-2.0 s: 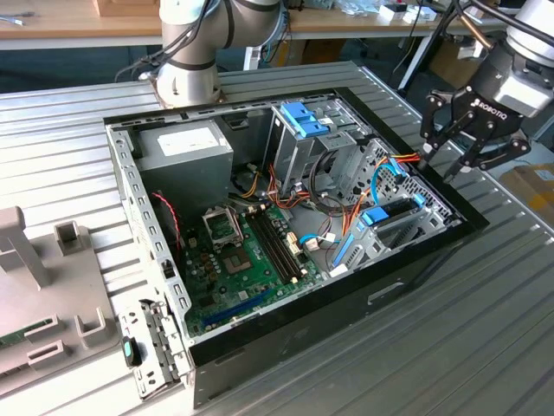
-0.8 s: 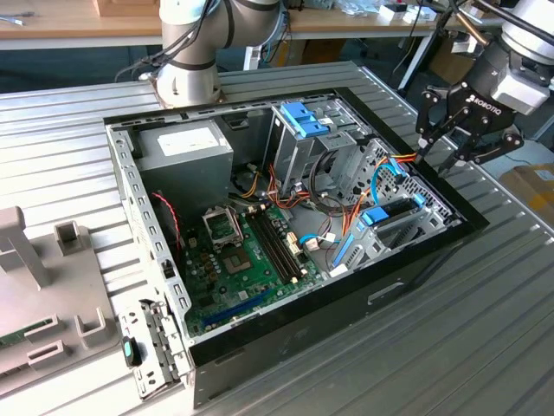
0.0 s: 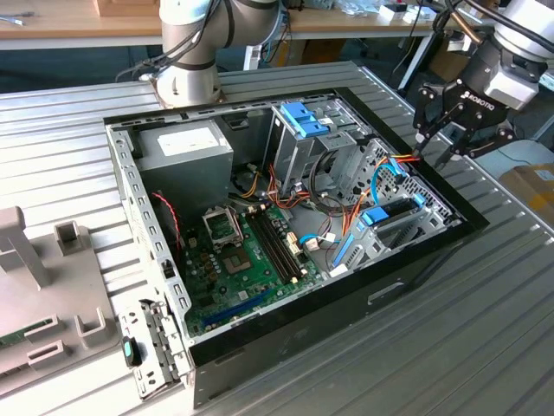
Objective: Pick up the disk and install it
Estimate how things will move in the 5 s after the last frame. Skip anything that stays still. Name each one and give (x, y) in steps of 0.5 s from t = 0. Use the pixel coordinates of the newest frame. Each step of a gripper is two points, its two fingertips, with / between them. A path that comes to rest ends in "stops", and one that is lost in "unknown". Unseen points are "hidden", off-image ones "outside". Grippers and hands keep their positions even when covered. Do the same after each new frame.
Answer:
gripper: (418, 154)/(439, 164) (420, 154)/(441, 165) (419, 156)/(439, 167) (419, 157)/(438, 166) (421, 158)/(436, 166) (418, 156)/(433, 164) (416, 155)/(432, 163) (417, 156)/(432, 164) (421, 159)/(427, 162) stops

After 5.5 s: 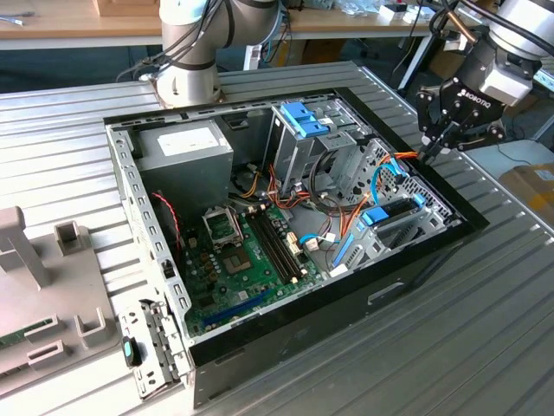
multicoloured power cable connector: (420, 157) (418, 155) (411, 154) (411, 154) (411, 154) (410, 155) (408, 156) (406, 158) (405, 159) (403, 161) (399, 164)
gripper: (425, 156)/(429, 158) (425, 156)/(429, 158) (416, 155)/(420, 157) (416, 155)/(420, 157) (416, 155)/(419, 157) (415, 155)/(419, 157) (416, 155)/(419, 157) (415, 156)/(418, 159) (410, 160)/(414, 163) (407, 163)/(410, 165) (404, 165)/(407, 168)

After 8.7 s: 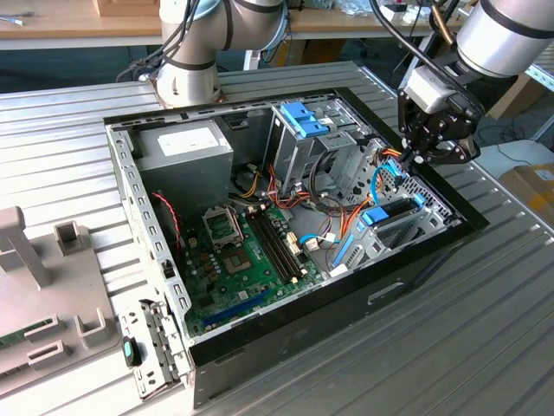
gripper: (407, 161)/(409, 164) (407, 161)/(409, 164) (405, 163)/(408, 166) (403, 166)/(405, 170) (401, 169)/(404, 173) stops

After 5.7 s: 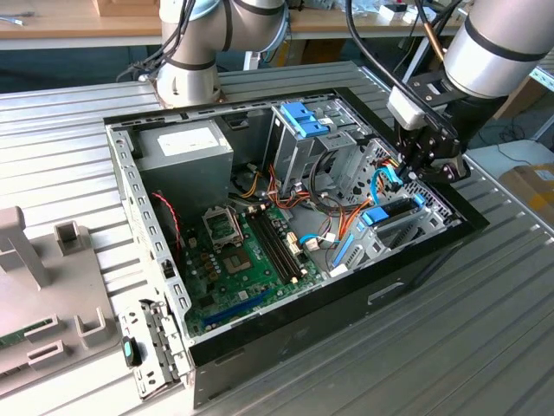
multicoloured power cable connector: (400, 172) (401, 175) (402, 178) (403, 181) (403, 184) (404, 185) (403, 187) (402, 189) stops
gripper: (403, 176)/(405, 180) (400, 181)/(403, 184) (401, 184)/(403, 187) (404, 188)/(406, 191) (406, 190)/(408, 193) (407, 190)/(409, 194) (405, 192)/(407, 196) stops

